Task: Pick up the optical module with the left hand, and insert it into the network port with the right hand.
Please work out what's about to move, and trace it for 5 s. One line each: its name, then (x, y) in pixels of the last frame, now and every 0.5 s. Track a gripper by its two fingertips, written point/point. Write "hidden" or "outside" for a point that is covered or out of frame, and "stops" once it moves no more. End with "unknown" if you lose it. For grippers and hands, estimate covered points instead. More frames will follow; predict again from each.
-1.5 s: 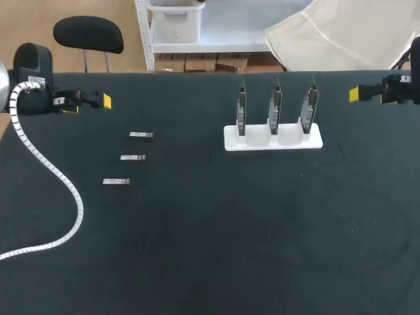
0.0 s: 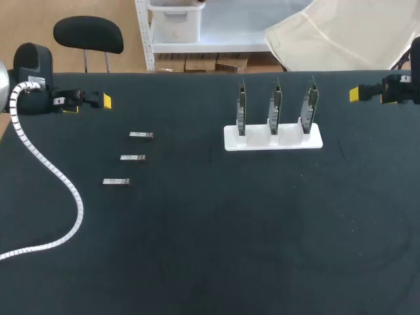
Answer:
robot's left gripper: (77, 108)/(108, 104) (77, 108)/(108, 104) (78, 110)/(108, 113) (87, 107)/(110, 125) (87, 97)/(110, 106) (86, 93)/(108, 107) (104, 88)/(115, 116) (114, 98)/(109, 130) (126, 106)/(119, 135) (129, 112)/(122, 139) (133, 112)/(127, 139)

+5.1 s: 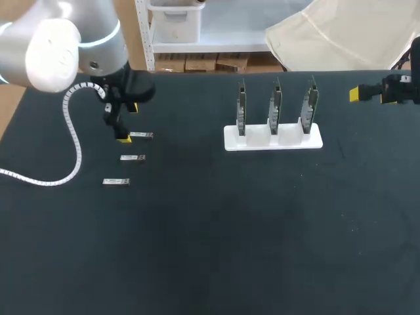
silver optical module: (141, 135) (141, 135) (141, 135) (141, 135) (141, 135) (141, 135) (141, 135) (142, 132) (145, 126) (150, 96) (149, 79)
robot's left gripper: (133, 113)/(127, 140) (138, 118)/(133, 145) (131, 118)/(128, 144) (139, 121)/(135, 147) (134, 123)/(130, 149) (135, 122)/(132, 148) (133, 124)/(130, 149) (135, 128)/(133, 143) (136, 131)/(135, 134) (143, 100)/(144, 104) (139, 84)/(140, 88)

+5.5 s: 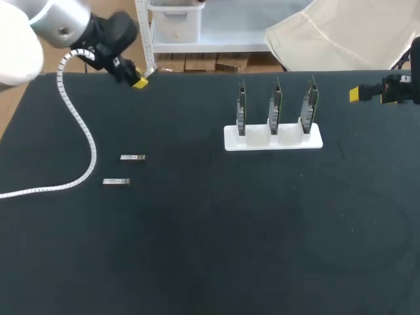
silver optical module: (146, 75) (188, 36) (205, 25) (209, 26) (221, 34) (228, 44) (239, 52) (241, 58) (242, 62) stops
robot's left gripper: (141, 81)/(142, 84) (180, 43)/(182, 47) (202, 33)/(203, 37) (204, 32)/(205, 35) (220, 43)/(220, 46) (227, 52)/(227, 55) (240, 61)/(240, 64) (241, 67)/(241, 70) (241, 70)/(241, 73) (242, 71)/(242, 74) (244, 70)/(244, 73)

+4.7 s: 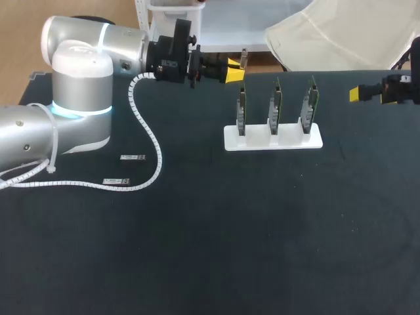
robot's right gripper: (353, 98)/(382, 100) (353, 98)/(382, 100) (353, 98)/(382, 100) (353, 98)/(382, 100) (353, 98)/(382, 100) (360, 93)/(389, 89) (345, 67)/(367, 51) (333, 64)/(348, 51) (331, 69)/(341, 55) (313, 82)/(312, 57) (297, 77)/(293, 49)

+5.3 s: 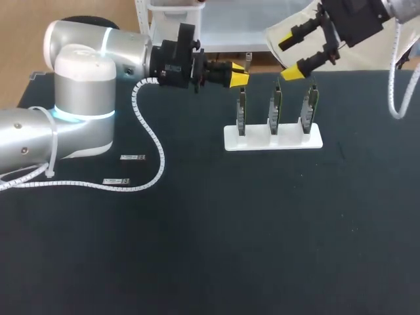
robot's left gripper: (247, 75)/(247, 78) (247, 75)/(247, 78) (247, 75)/(247, 78) (247, 75)/(247, 78) (247, 75)/(247, 78) (247, 75)/(247, 78) (247, 75)/(247, 78) (247, 70)/(247, 82) (247, 65)/(247, 88) (235, 64)/(235, 89) (222, 86)/(225, 109)
robot's right gripper: (284, 75)/(280, 48) (270, 73)/(265, 49) (260, 71)/(255, 48) (252, 70)/(247, 47) (249, 71)/(243, 48) (248, 66)/(244, 51) (246, 60)/(245, 57) (246, 59)/(246, 55) (249, 59)/(248, 56) stops

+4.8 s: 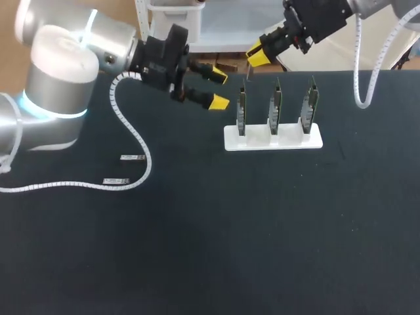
silver optical module: (251, 68) (250, 69) (250, 68) (251, 68) (251, 70) (250, 71) (247, 73) (244, 75) (243, 76) stops
robot's left gripper: (225, 80)/(226, 102) (221, 86)/(225, 111) (224, 82)/(227, 106) stops
robot's right gripper: (250, 61)/(249, 57) (249, 61)/(248, 58) (251, 61)/(250, 57) (252, 61)/(251, 57) (251, 61)/(250, 57) (252, 62)/(251, 58) (245, 68)/(243, 63) (244, 69)/(242, 65) (241, 70)/(240, 66) stops

